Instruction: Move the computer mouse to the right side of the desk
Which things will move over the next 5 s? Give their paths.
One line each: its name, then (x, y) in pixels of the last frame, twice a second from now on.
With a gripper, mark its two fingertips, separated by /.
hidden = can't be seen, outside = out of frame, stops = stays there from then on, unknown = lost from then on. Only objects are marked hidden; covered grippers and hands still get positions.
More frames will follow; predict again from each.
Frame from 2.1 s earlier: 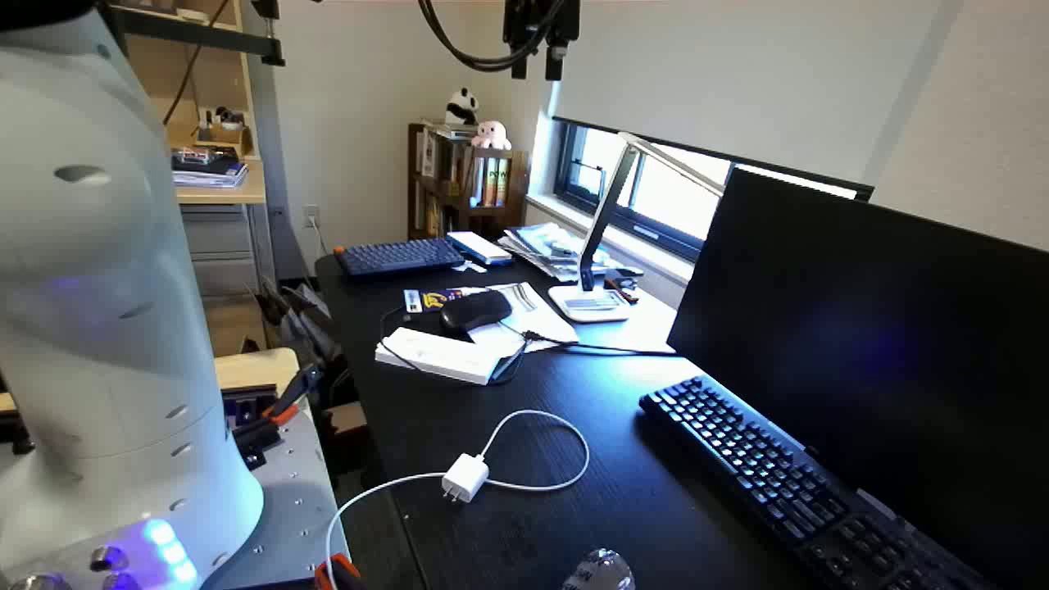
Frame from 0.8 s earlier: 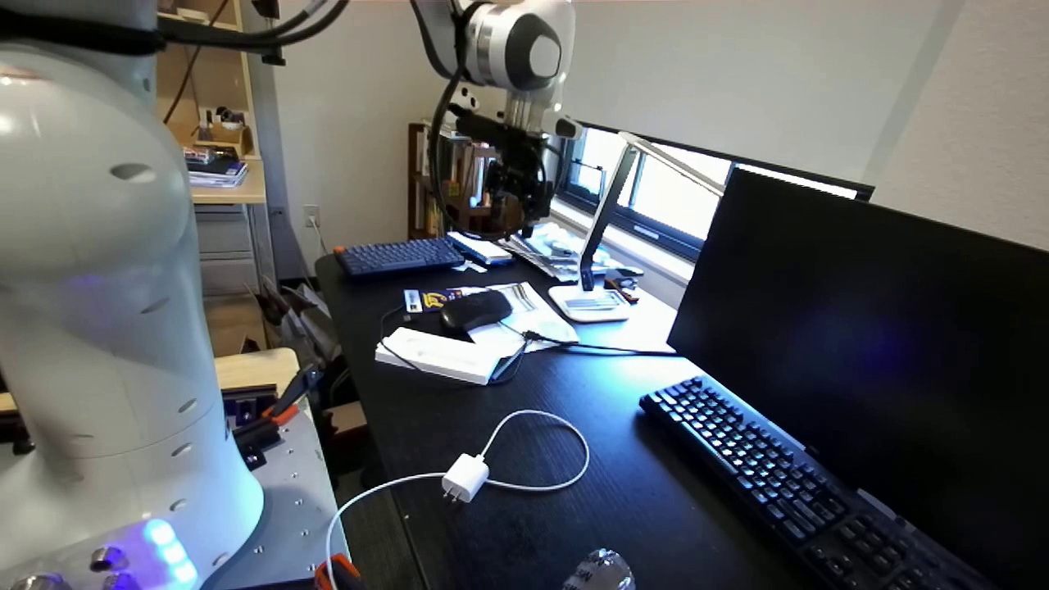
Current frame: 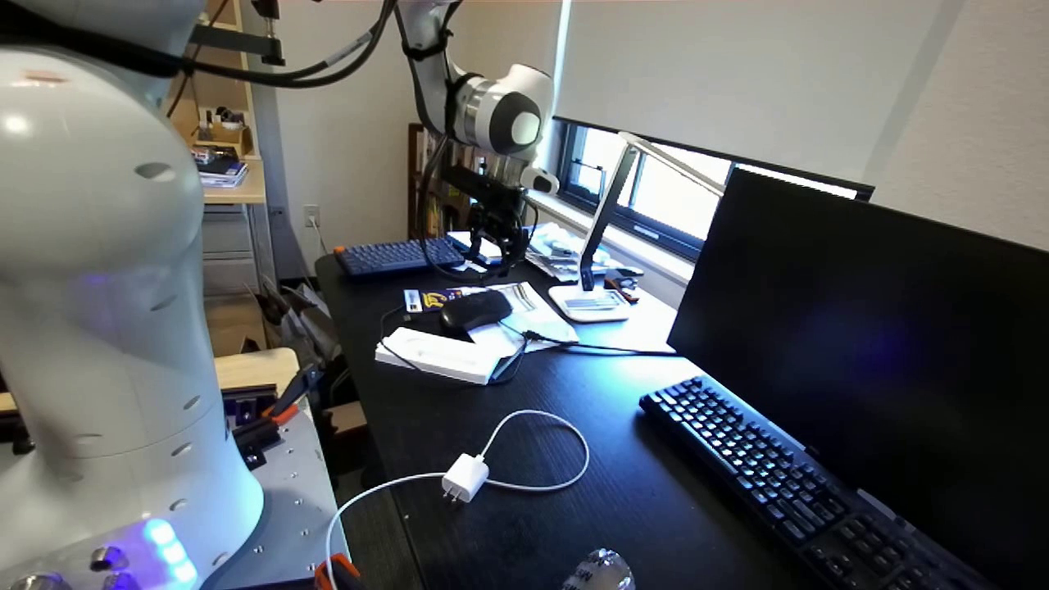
black oval mouse-like case: (475, 310) (475, 310) (475, 310) (475, 310) (475, 310) (475, 310) (476, 307) (479, 286) (473, 264) (468, 265) (494, 277)
gripper: (501, 277)/(475, 258) (497, 289)/(472, 270) (500, 300)/(475, 282) (494, 307)/(472, 289) (492, 315)/(473, 296) (489, 321)/(473, 305) (488, 319)/(473, 304) (495, 296)/(475, 284) (493, 271)/(470, 264) (490, 278)/(466, 270) (495, 281)/(471, 274)

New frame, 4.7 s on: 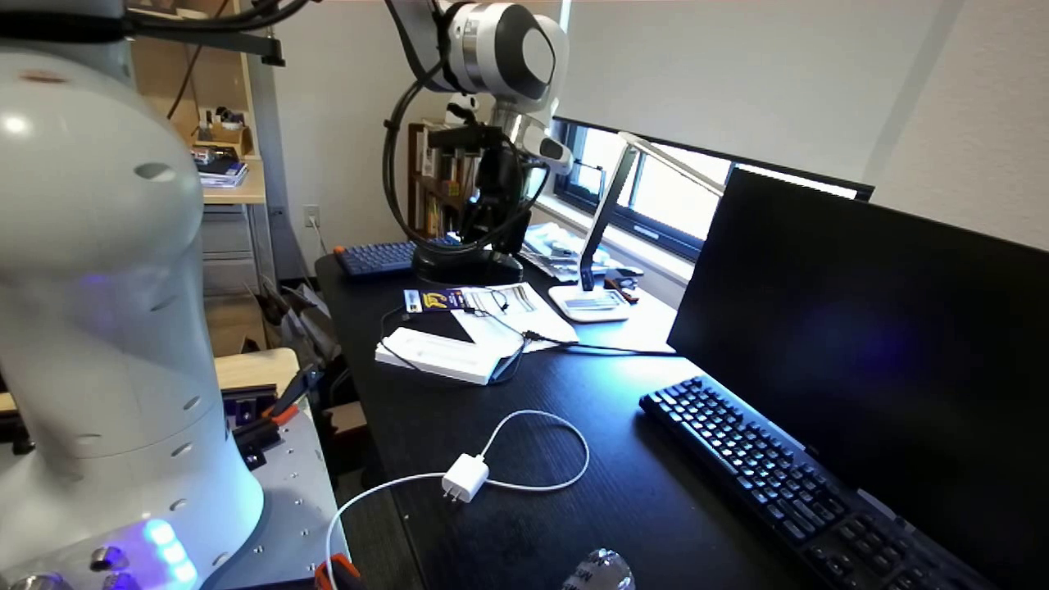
black oval mouse-like case: (467, 267) (507, 282) (547, 298) (552, 329) (551, 363) (546, 408) (551, 473) (567, 528) (571, 526) stops
gripper: (489, 279)/(465, 271) (515, 283)/(489, 280) (573, 304)/(542, 294) (598, 355)/(562, 331) (598, 361)/(563, 336) (569, 427)/(549, 387) (577, 505)/(551, 457) (592, 552)/(552, 508) (598, 554)/(556, 515) (614, 541)/(562, 496) (619, 532)/(571, 484)

